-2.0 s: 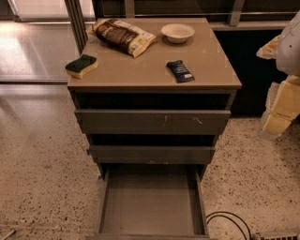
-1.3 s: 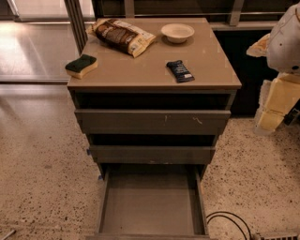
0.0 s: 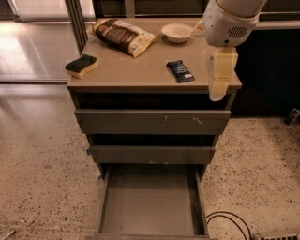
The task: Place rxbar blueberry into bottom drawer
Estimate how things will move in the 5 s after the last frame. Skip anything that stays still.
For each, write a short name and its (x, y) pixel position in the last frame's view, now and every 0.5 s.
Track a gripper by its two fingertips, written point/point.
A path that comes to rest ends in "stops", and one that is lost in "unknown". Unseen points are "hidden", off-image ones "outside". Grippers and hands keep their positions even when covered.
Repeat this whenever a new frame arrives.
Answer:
robot gripper with yellow fingers: (216, 98)/(193, 32) (203, 97)/(191, 36) (194, 95)/(189, 37) (187, 92)/(189, 38) (182, 87)/(190, 39) (178, 83)/(191, 40) (172, 82)/(190, 42) (169, 76)/(191, 42) (167, 75)/(192, 43) (165, 74)/(193, 44) (160, 71)/(193, 44)

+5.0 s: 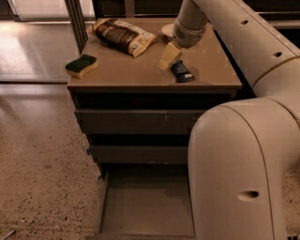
robot gripper with yellow fingers: (160, 71)/(193, 44) (160, 76)/(196, 48) (161, 79)/(198, 50) (161, 80)/(198, 52) (161, 81)/(198, 56) (160, 82)/(198, 59) (158, 82)/(197, 63) (158, 82)/(197, 64) (158, 81)/(196, 64) (160, 80)/(194, 66) (166, 75)/(180, 69)

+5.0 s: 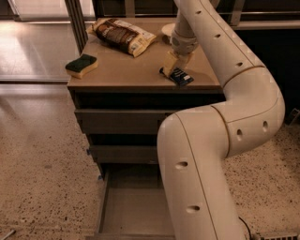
dark blue rxbar blueberry bar: (177, 75) (176, 74) (177, 70) (180, 65) (180, 62) (179, 62) (182, 61) (186, 63) (186, 71) (182, 82) (175, 103)
robot gripper with yellow fingers: (166, 75)/(180, 69) (166, 73)/(177, 67) (168, 70)/(177, 63) (172, 67)/(178, 59) (172, 65)/(177, 56) (172, 64)/(177, 56) (175, 64)/(179, 55) (180, 66)/(183, 57) (180, 75)/(181, 65) (176, 86)/(178, 76) (169, 108)/(170, 97)

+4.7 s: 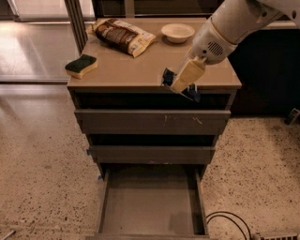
dark blue rxbar blueberry bar: (181, 85) (172, 112) (163, 140) (161, 144) (157, 162) (155, 175) (157, 178) (159, 185) (157, 195) (157, 201) (155, 203)
robot gripper with yellow fingers: (175, 90)/(177, 79) (166, 117)/(167, 106) (157, 144)/(157, 134) (155, 149)/(156, 138) (151, 167)/(152, 157) (149, 180)/(150, 170) (151, 184)/(152, 174) (153, 191)/(155, 180) (153, 200)/(154, 190) (152, 206)/(154, 197) (151, 208)/(153, 199)

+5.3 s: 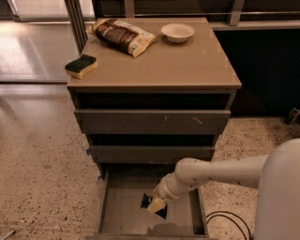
dark blue rxbar blueberry bar: (154, 206) (151, 210) (149, 212) (147, 213) (145, 214) (145, 219) (145, 219) (146, 212) (146, 206) stops
robot gripper with yellow fingers: (150, 210)/(152, 202) (147, 214)/(150, 205) (144, 216)/(148, 208) (143, 217)/(146, 209) (141, 218)/(144, 210) (141, 223)/(144, 215) (141, 223)/(144, 215) (141, 216)/(144, 208) (141, 209)/(145, 202) stops

